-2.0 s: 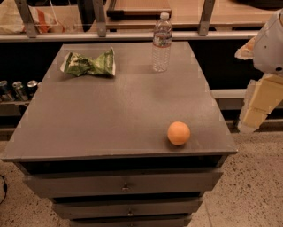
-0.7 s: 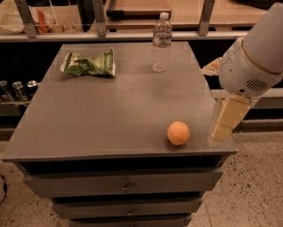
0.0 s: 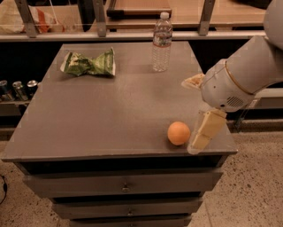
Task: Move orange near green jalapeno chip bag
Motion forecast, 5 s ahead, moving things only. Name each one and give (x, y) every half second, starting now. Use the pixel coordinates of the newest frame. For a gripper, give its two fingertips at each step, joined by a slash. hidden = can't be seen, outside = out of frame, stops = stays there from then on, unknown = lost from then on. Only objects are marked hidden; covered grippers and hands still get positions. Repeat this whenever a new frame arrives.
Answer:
orange: (179, 133) (179, 133) (179, 133) (179, 133) (178, 132) (178, 130) (178, 129) (183, 121) (184, 119) (164, 111) (136, 98)
robot gripper: (183, 84)/(193, 151) (179, 89)/(188, 152) (176, 92)/(186, 153) (176, 95)/(187, 155) (175, 102)/(184, 150) (173, 113)/(179, 142) (173, 117)/(177, 139) (177, 108)/(181, 131) (179, 106)/(182, 129) (160, 99)/(162, 121) (135, 86)/(132, 108)

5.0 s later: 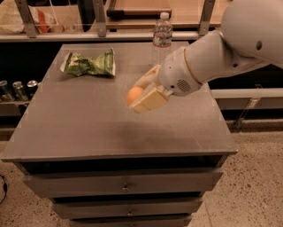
orange: (136, 98) (127, 90) (118, 82) (110, 75) (103, 70) (96, 68) (93, 68) (92, 70) stops
robot gripper: (135, 86)/(132, 108) (127, 78)/(122, 99) (119, 71)/(112, 91) (111, 65)/(103, 83) (104, 60)/(95, 77) (98, 59)/(88, 75) (96, 59)/(85, 74) (95, 61)/(84, 76) stops

